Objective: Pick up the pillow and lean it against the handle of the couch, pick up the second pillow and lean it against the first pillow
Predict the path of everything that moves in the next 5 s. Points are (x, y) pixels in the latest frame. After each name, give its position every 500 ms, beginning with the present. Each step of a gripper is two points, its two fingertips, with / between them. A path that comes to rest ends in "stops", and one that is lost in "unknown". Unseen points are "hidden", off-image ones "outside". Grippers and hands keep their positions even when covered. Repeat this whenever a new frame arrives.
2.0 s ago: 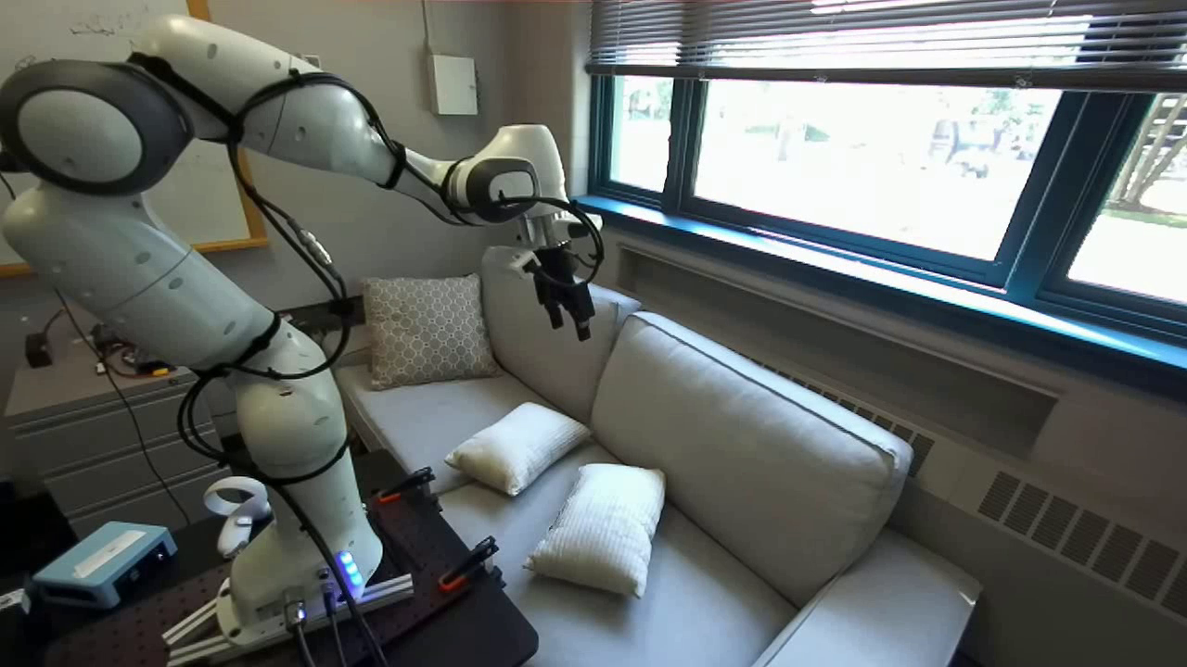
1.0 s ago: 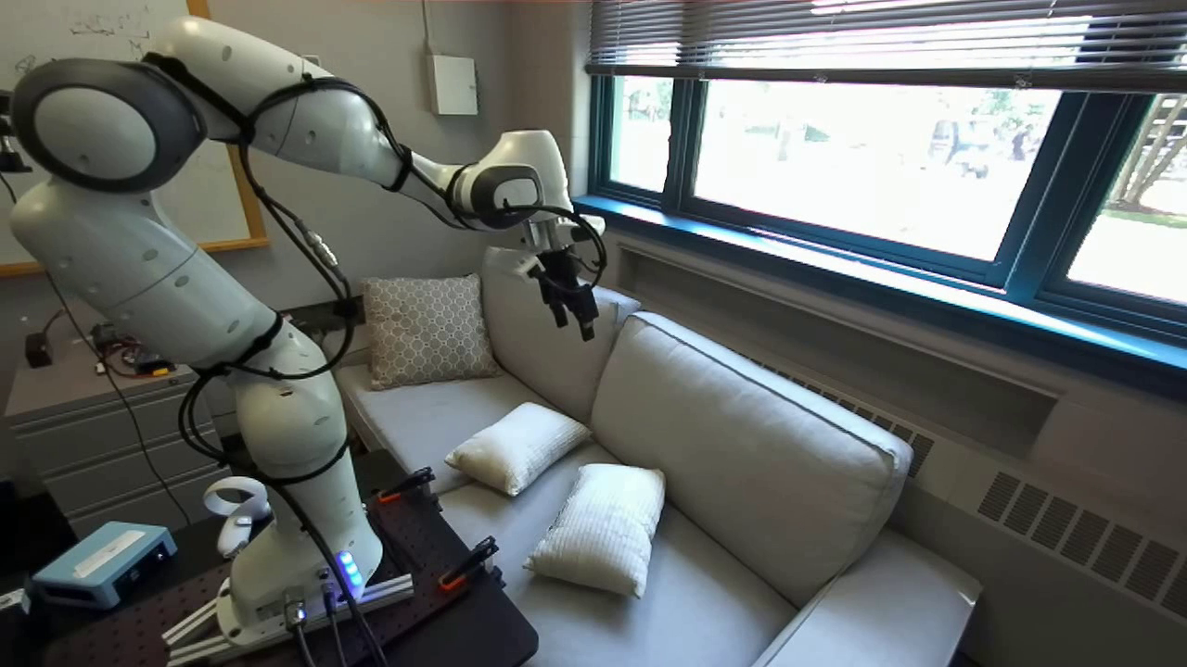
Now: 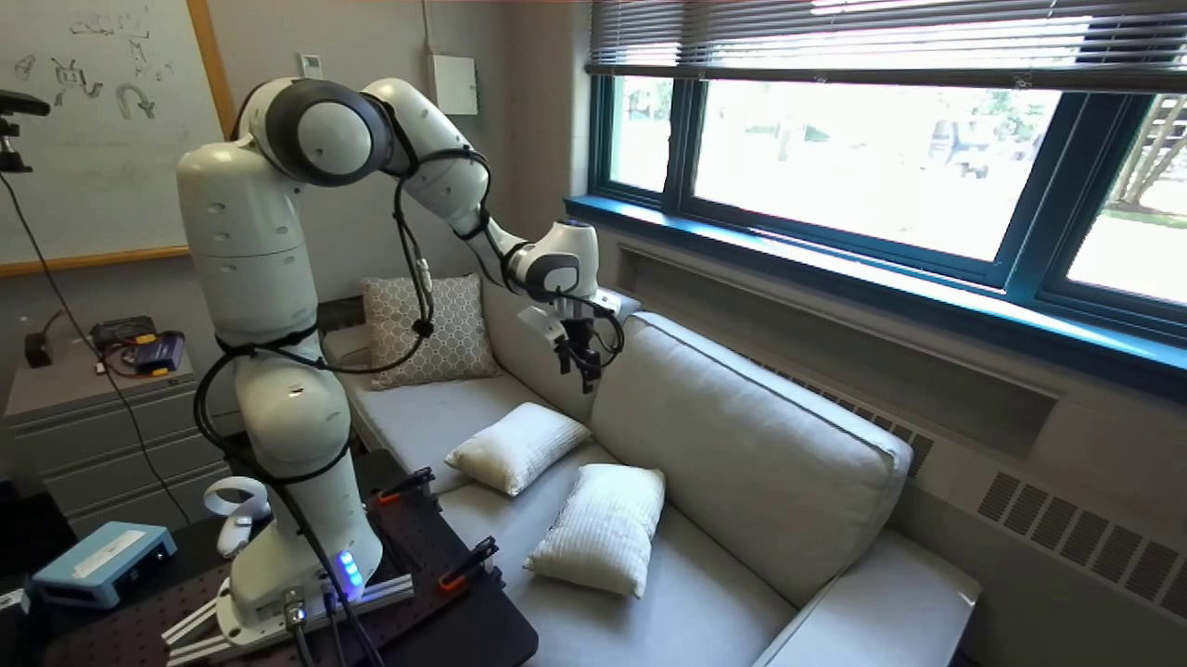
white ribbed pillow: (601, 528) (601, 528) (601, 528) (601, 528) (601, 528) (601, 528) (601, 528) (601, 528) (604, 527) (612, 523) (631, 516)
gripper: (590, 393)/(570, 376) (589, 405)/(569, 389) (594, 446)/(577, 429) (603, 463)/(586, 447) (615, 464)/(597, 448) (642, 495)/(623, 484) (630, 521)/(612, 500) (626, 534)/(614, 507) (621, 517)/(618, 506) (638, 496)/(638, 495) (657, 470)/(657, 469)

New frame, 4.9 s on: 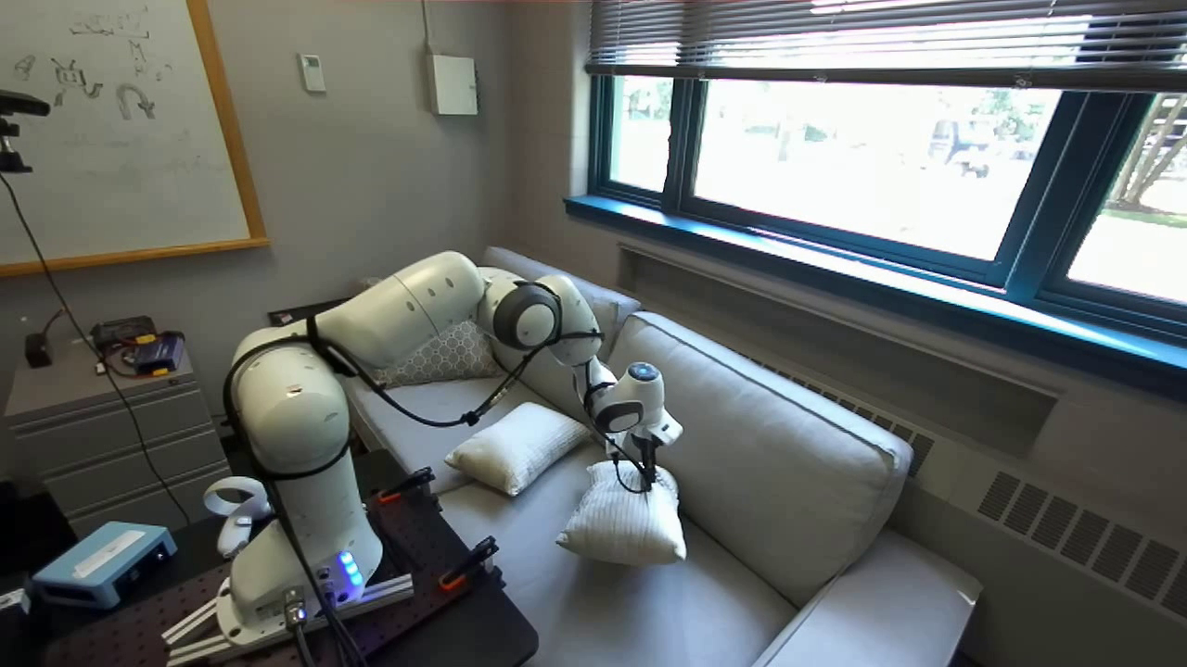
white ribbed pillow: (625, 515) (646, 519) (655, 558) (635, 592) stops
gripper: (652, 474)/(652, 474) (667, 477)/(667, 476) (667, 509)/(668, 508) (660, 497)/(661, 496) (648, 486)/(653, 483) (644, 491)/(658, 484) (608, 495)/(641, 482) (614, 497)/(643, 484) (638, 475)/(657, 460) stops

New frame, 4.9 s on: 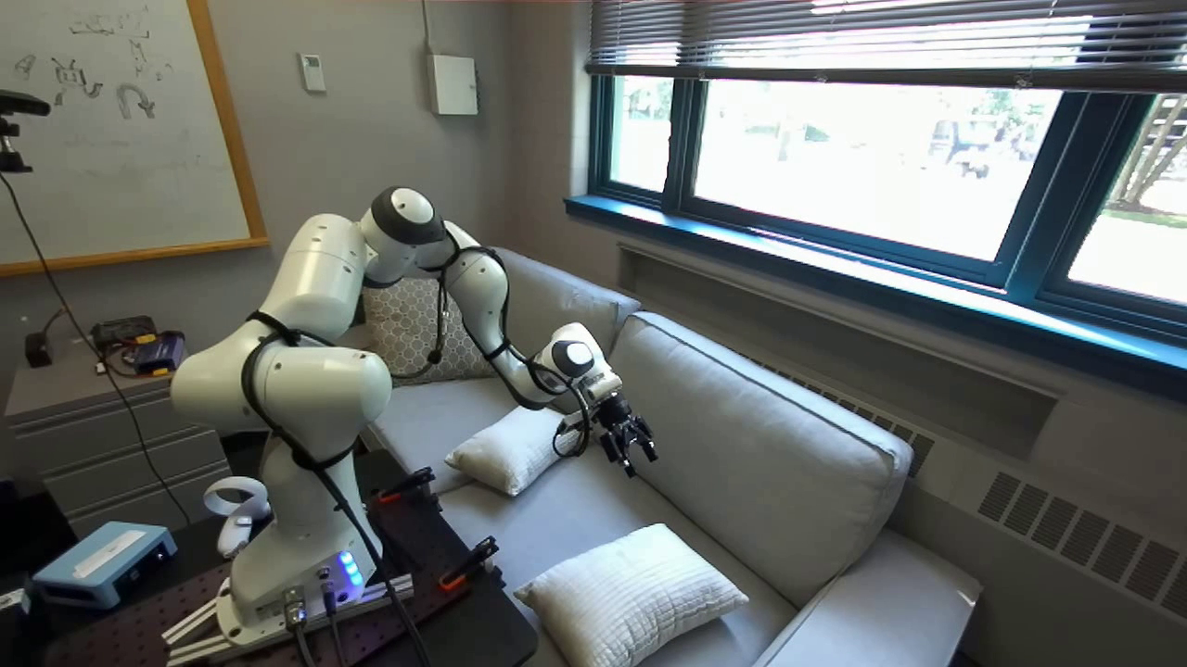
gripper: (638, 475)/(657, 460) (638, 475)/(657, 460) (639, 476)/(656, 461) (638, 485)/(644, 470) (633, 514)/(630, 500) (634, 516)/(629, 503) (637, 550)/(628, 537) (637, 557)/(624, 542) (641, 559)/(626, 544) (634, 562)/(622, 550) (631, 558)/(626, 553)

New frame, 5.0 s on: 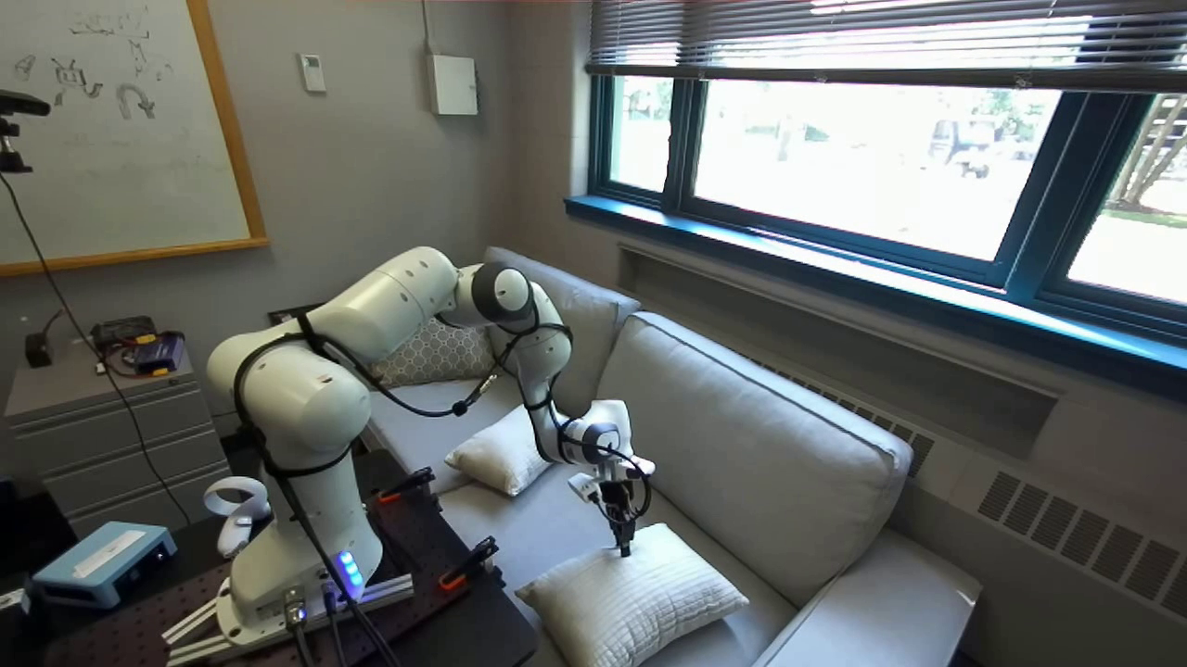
gripper: (631, 558)/(626, 553) (630, 551)/(629, 550) (644, 542)/(644, 540) (647, 545)/(648, 537) (626, 520)/(624, 505) (651, 550)/(633, 529) (729, 654)/(691, 629) (704, 637)/(676, 608) (689, 627)/(660, 597) (658, 606)/(634, 574) (654, 639)/(636, 604)

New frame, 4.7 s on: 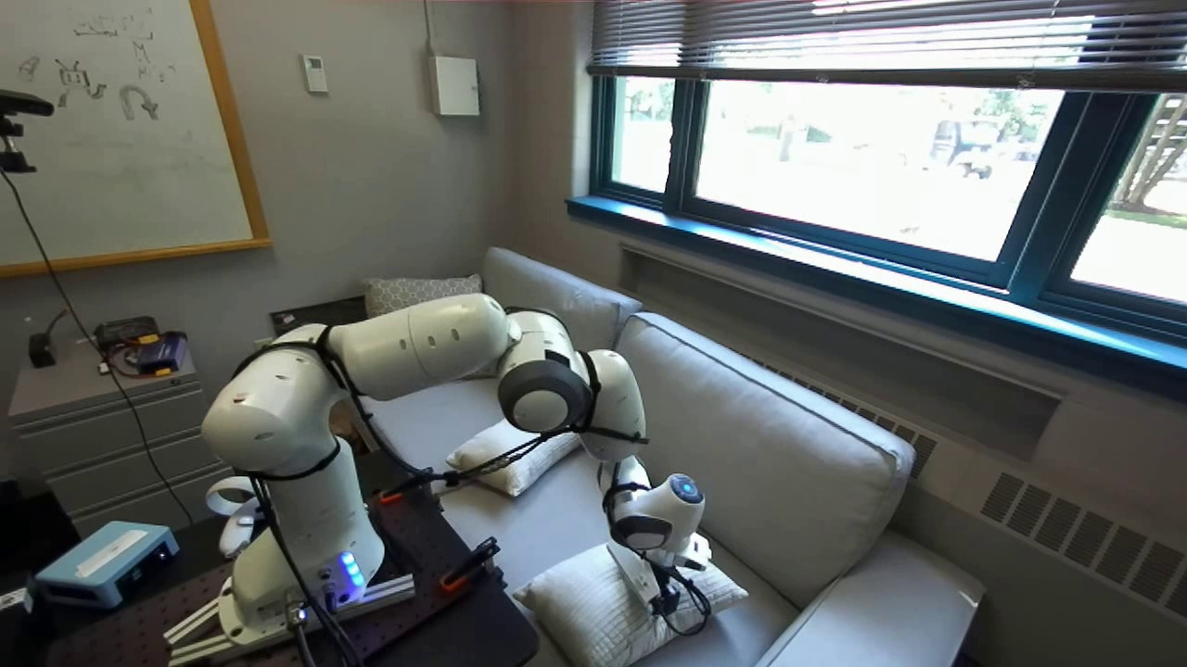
white ribbed pillow: (631, 600) (631, 607) (631, 603) (631, 595) (641, 590) (681, 611) (701, 598) (711, 585) (801, 637) (751, 621) (721, 608)
gripper: (656, 618)/(633, 583) (654, 638)/(640, 609) (655, 615)/(652, 609) (653, 588)/(652, 586) (654, 564)/(653, 562) (700, 592)/(698, 590) (725, 572)/(723, 571) (719, 545)/(717, 544) (822, 616)/(819, 615) (805, 622)/(802, 620) (738, 577)/(736, 576)

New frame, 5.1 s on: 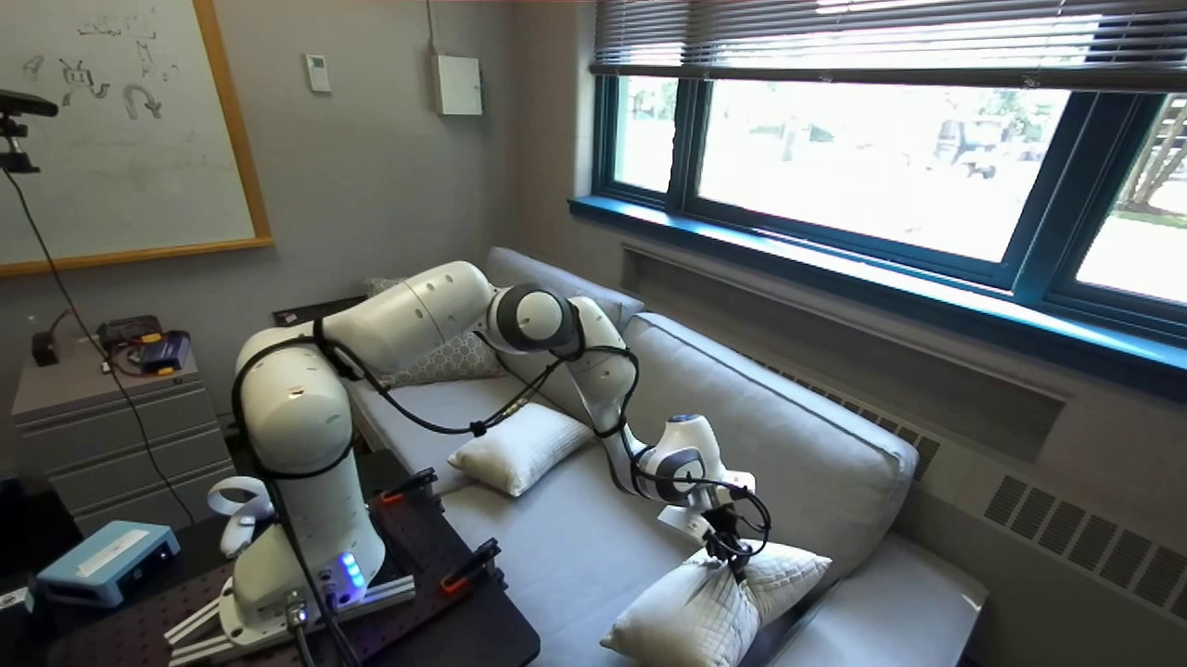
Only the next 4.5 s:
white ribbed pillow: (716, 606) (732, 606) (740, 622) stops
gripper: (740, 579)/(739, 578) (756, 580)/(754, 579) (763, 598)/(761, 597) (772, 610)/(771, 609) (778, 603)/(766, 598) (779, 580)/(754, 570) (750, 536)/(726, 526) (672, 514)/(645, 504) (616, 510)/(589, 503) (607, 508)/(581, 499)

